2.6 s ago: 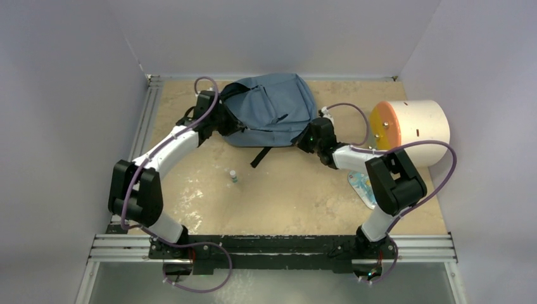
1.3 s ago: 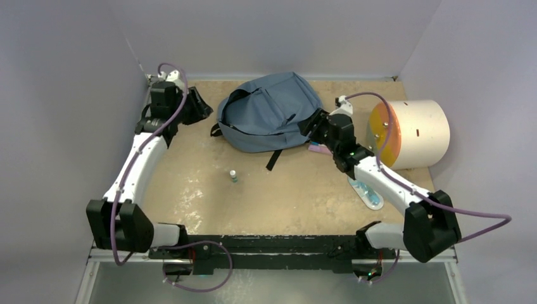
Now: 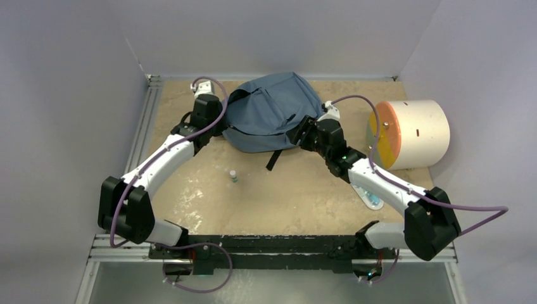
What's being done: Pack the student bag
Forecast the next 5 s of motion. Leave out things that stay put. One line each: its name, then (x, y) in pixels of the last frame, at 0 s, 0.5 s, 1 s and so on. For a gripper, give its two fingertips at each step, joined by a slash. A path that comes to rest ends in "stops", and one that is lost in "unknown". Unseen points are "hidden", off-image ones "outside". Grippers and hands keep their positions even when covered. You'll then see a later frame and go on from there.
robot's left gripper: (217, 122)/(223, 120) (219, 118)/(220, 118) (223, 113)/(224, 112) (223, 112)/(225, 112) (190, 128)/(200, 122) (194, 137)/(204, 131) (195, 137)/(205, 132) (196, 139)/(206, 134) (201, 140)/(211, 135) (222, 132)/(233, 128) (224, 129)/(233, 122)
robot's right gripper: (288, 132)/(299, 136) (287, 132)/(299, 136) (253, 139)/(267, 131) (239, 136)/(249, 121) (220, 123)/(226, 113) (230, 120)/(237, 113) (225, 123)/(231, 117) (223, 125)/(226, 121) (222, 121)/(222, 121) (221, 112)/(221, 112) (221, 111)/(221, 111)

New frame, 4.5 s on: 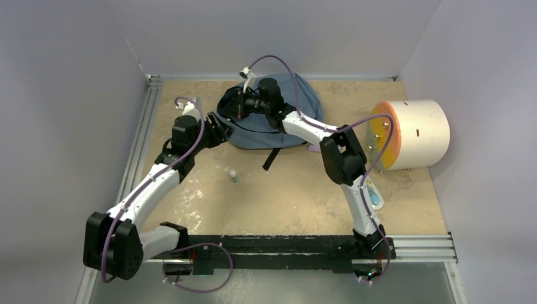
blue backpack: (271, 112) (271, 112) (271, 112) (271, 113) (268, 115) (266, 118) (267, 120) (267, 124) stops
robot's left gripper: (222, 132)/(233, 128) (224, 130)/(233, 122) (230, 130)/(237, 123) (236, 127)/(237, 126) (233, 137)/(234, 136) (232, 142)/(233, 141) (229, 143)/(232, 141) (229, 83)/(241, 83) (238, 90)/(247, 92) (235, 98)/(241, 99) (235, 97)/(237, 97)
robot's right gripper: (221, 112)/(221, 112) (221, 111)/(221, 111) (221, 112)/(221, 112) (223, 111)/(223, 111) (223, 100)/(223, 100) (244, 84)/(244, 84) (251, 83)/(251, 83) (247, 75)/(247, 75) (241, 79)/(241, 79) (241, 79)/(241, 79) (244, 75)/(244, 75)

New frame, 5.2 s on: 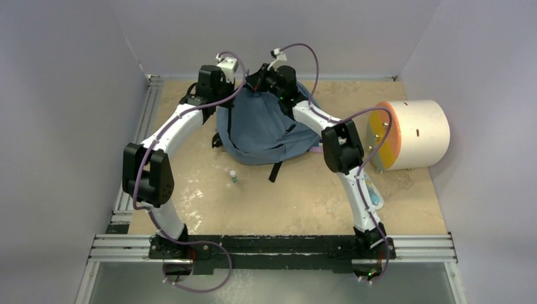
robot's left gripper: (233, 97)/(234, 98) (227, 97)/(228, 98) (218, 103)/(219, 104) (212, 106)/(221, 106) (259, 101)/(268, 105) (288, 119)/(294, 126) (285, 119)/(291, 127) (284, 125)/(290, 132) (285, 128)/(285, 129) (284, 117)/(285, 117) (284, 114)/(285, 115)
robot's right gripper: (248, 77)/(248, 77) (260, 78)/(260, 78) (270, 81)/(276, 82) (291, 90)/(301, 92) (298, 109)/(310, 111) (302, 131)/(314, 135) (303, 138)/(314, 141) (302, 136)/(313, 140) (300, 136)/(311, 140) (291, 135)/(301, 142) (277, 138)/(285, 142)

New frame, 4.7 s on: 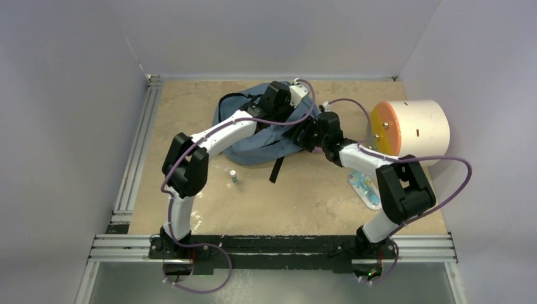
robot's left gripper: (284, 113)/(285, 114) (284, 114)/(285, 115) (283, 114)/(284, 115) (282, 113)/(283, 114) (283, 115)/(284, 115) (283, 115)/(283, 116) (282, 116)/(283, 116) (267, 103)/(268, 104) (259, 94)/(260, 95) (248, 87)/(257, 89) (227, 114)/(240, 116)
robot's right gripper: (284, 135)/(293, 141) (280, 140)/(283, 142) (287, 144)/(289, 146) (280, 125)/(287, 127) (273, 122)/(281, 125) (272, 123)/(277, 125) (278, 127)/(278, 127) (286, 136)/(286, 136) (289, 137)/(289, 137) (281, 129)/(288, 130) (285, 115)/(300, 117)

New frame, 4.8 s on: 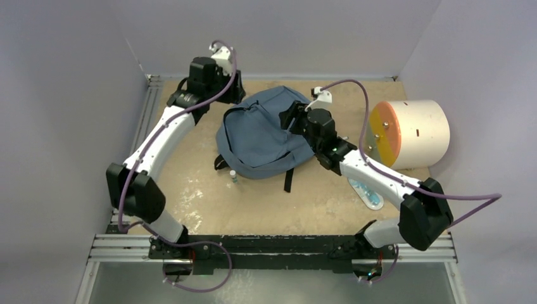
robot's left gripper: (233, 91)/(245, 93) (223, 136)/(236, 136) (217, 135)/(230, 136) (226, 146)/(228, 146) (226, 127)/(227, 127) stops
robot's right gripper: (281, 113)/(295, 115) (288, 120)/(303, 122) (287, 123)/(302, 125) (286, 124)/(301, 125) (284, 118)/(299, 119) (278, 110)/(295, 110) (275, 113)/(294, 109) (273, 114)/(291, 108) (281, 116)/(295, 113) (285, 105)/(297, 103) (291, 101)/(291, 101)

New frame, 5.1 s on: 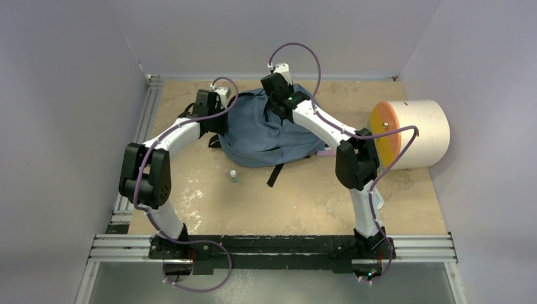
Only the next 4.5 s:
small green and white glue stick: (233, 175) (233, 175) (233, 175) hidden hidden hidden (242, 161) (260, 127) (271, 117) (273, 120)
robot's left gripper: (227, 128)/(228, 128) (220, 116)/(229, 117) (225, 177)/(240, 177) (222, 179)/(237, 178) (228, 175)/(240, 175) (231, 172)/(236, 172) (244, 152)/(249, 152) (254, 117)/(258, 116) (270, 110)/(273, 109) (276, 113)/(281, 110)

